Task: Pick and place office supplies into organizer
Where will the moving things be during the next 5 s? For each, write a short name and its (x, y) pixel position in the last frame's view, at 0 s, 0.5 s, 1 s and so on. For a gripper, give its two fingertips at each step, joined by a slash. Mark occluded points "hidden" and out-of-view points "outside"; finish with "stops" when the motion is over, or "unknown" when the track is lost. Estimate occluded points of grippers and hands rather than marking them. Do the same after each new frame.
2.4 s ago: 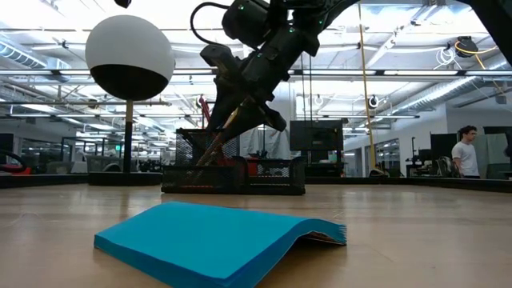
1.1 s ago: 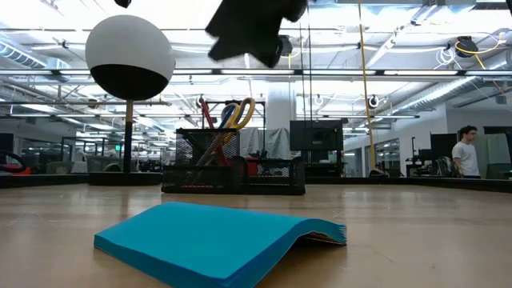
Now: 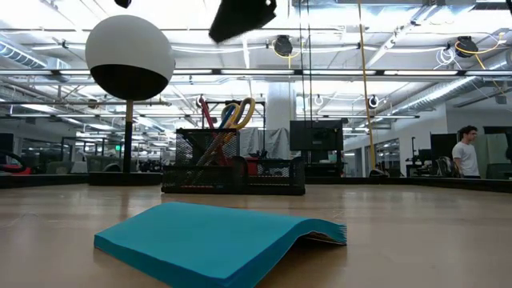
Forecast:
blue sticky note pad: (219, 238) (219, 238) (219, 238) (219, 238) (219, 238) (219, 238) (219, 238) (212, 239) (202, 240) (193, 239) (185, 226)
robot's right gripper: outside/(219, 32) (317, 68)/(233, 100) (289, 81)/(205, 108) (267, 72)/(193, 101) (318, 88)/(213, 115) (355, 170)/(213, 169) (308, 196)/(179, 180) (269, 202)/(175, 179) (309, 259)/(201, 219) (292, 264)/(191, 225) (253, 251)/(209, 233)

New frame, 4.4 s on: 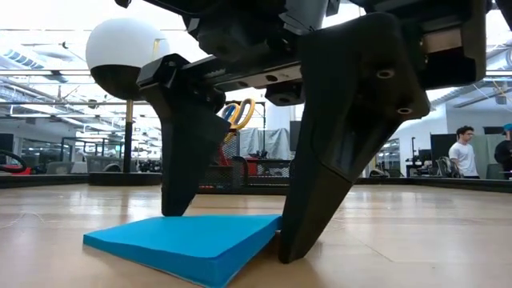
blue sticky note pad: (194, 242) (186, 229) (183, 215) (198, 196) (213, 175) (227, 148) (242, 121) (253, 101) (256, 117) (267, 143) (267, 155)
robot's right gripper: (294, 264)/(187, 223) (262, 253)/(207, 232) (235, 242)/(228, 240) (231, 233)/(230, 233) (229, 162)/(229, 162) (217, 87)/(217, 87) (243, 78)/(243, 78) (259, 99)/(259, 99) (259, 112)/(259, 112) (277, 145)/(277, 145) (270, 151)/(270, 151)

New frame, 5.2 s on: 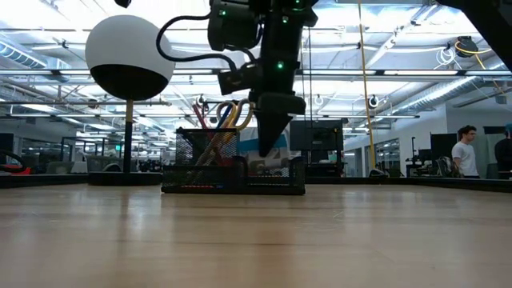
blue sticky note pad: (264, 155) (266, 165) (268, 187) stops
robot's right gripper: (269, 151)/(269, 151) (267, 151)/(267, 151) (272, 153)/(270, 150) (278, 136)/(276, 134) (261, 67)/(262, 68) (248, 41)/(254, 48) outside outside outside outside outside

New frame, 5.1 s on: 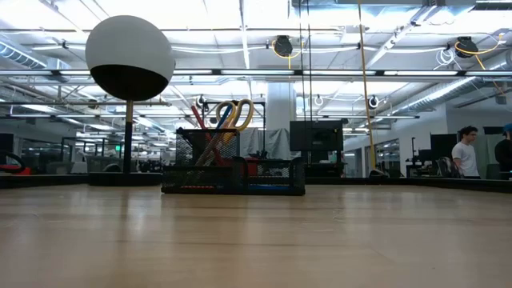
robot's left gripper: outside outside outside outside outside outside outside (115, 33)/(108, 25) (115, 54)/(108, 48) (111, 67)/(104, 63) (113, 63)/(105, 59)
robot's right gripper: outside outside outside outside outside outside outside/(404, 9) (397, 62)/(391, 70) (398, 79)/(392, 84) (398, 83)/(393, 88) (398, 83)/(393, 88)

